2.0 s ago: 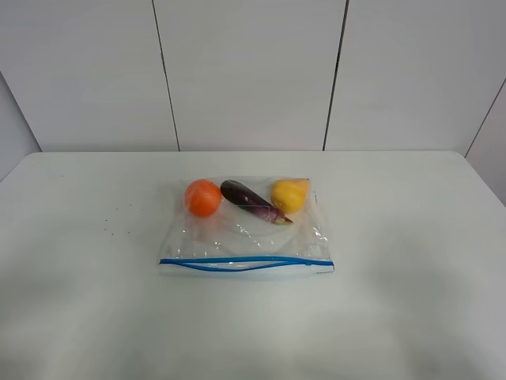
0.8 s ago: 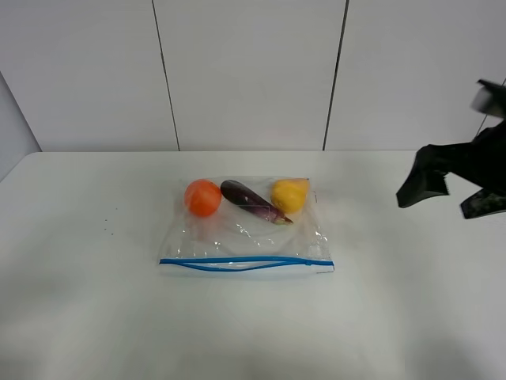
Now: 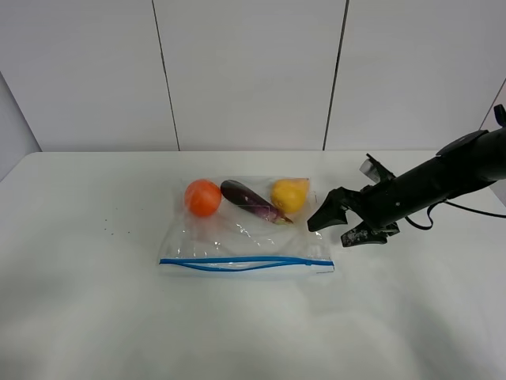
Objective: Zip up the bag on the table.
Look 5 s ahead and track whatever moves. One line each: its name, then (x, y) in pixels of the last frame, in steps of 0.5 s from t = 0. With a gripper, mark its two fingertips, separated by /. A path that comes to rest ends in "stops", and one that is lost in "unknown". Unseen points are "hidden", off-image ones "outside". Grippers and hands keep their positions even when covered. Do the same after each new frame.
clear zip bag with blue zipper, containing produce: (247, 225) (247, 225) (247, 225) (247, 225) (247, 225) (244, 220) (241, 218) (239, 213) (238, 205) stops
right gripper: (309, 230)/(343, 245) (318, 230)/(344, 247) (315, 241)/(336, 258) (312, 245)/(332, 262) (308, 245)/(326, 261) (312, 250)/(316, 256) (311, 248)/(313, 253) (308, 241)/(309, 246) (309, 226)/(311, 231) stops

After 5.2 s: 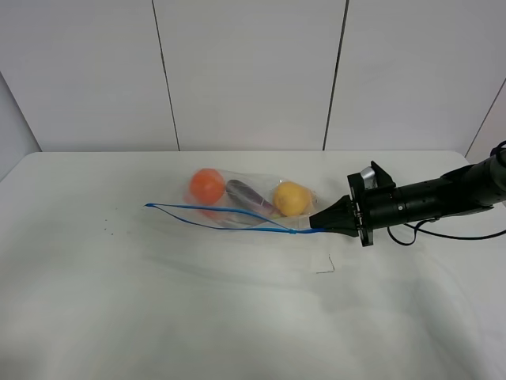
left gripper: outside outside outside outside (76, 126)/(78, 184) (169, 145)/(159, 196) (227, 179)/(212, 223) (256, 205)/(244, 246) (278, 200)/(265, 240) (295, 203)/(284, 241) (305, 211)/(295, 247)

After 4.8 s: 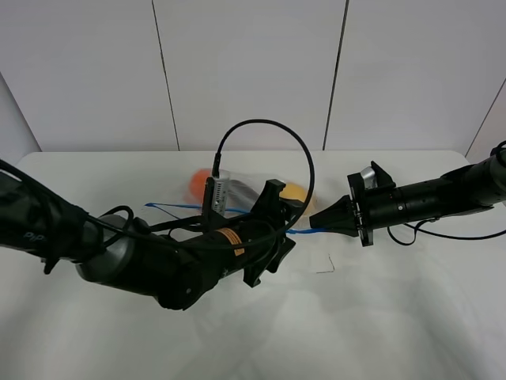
clear zip bag with blue zipper, containing produce: (238, 203) (238, 203) (238, 203) (238, 203) (238, 203) (238, 201) (240, 200) (239, 207) (235, 213) stops
left gripper: (305, 207)/(296, 243) (303, 218)/(294, 251) (301, 225)/(296, 244) (301, 229)/(298, 241) (300, 231)/(299, 238) (295, 227)/(294, 233) (247, 225)/(247, 231) (183, 238)/(183, 243) (153, 252)/(153, 257) (149, 247)/(150, 261) (145, 235)/(148, 269)

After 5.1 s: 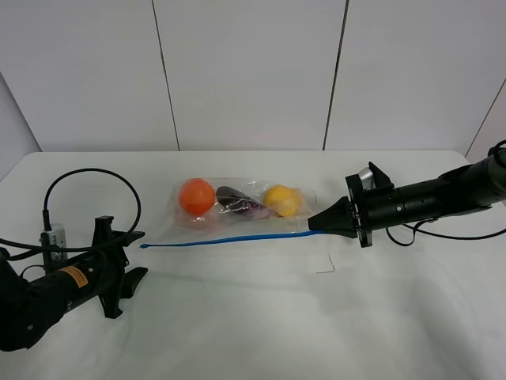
left gripper: (145, 234)/(148, 270) (145, 234)/(148, 270) (145, 220)/(149, 256) (133, 208)/(138, 243) (130, 190)/(137, 225) (125, 159)/(136, 192) (126, 138)/(136, 166) (139, 153)/(140, 157) (136, 203)/(113, 189) (101, 212)/(67, 204) (65, 222)/(20, 220)

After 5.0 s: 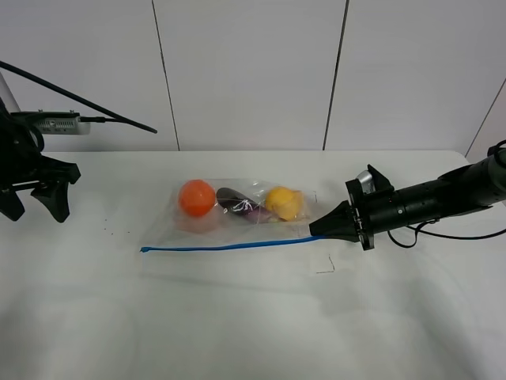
clear zip bag with blue zipper, containing produce: (234, 215) (234, 215) (234, 215) (234, 216) (235, 221) (236, 232) stops
right gripper: (309, 230)/(311, 235) (309, 231)/(311, 236) (309, 231)/(311, 236) (309, 231)/(312, 237) (314, 228)/(325, 241) (362, 207)/(404, 221) (437, 242)/(488, 244) (482, 345)/(504, 348) outside outside outside

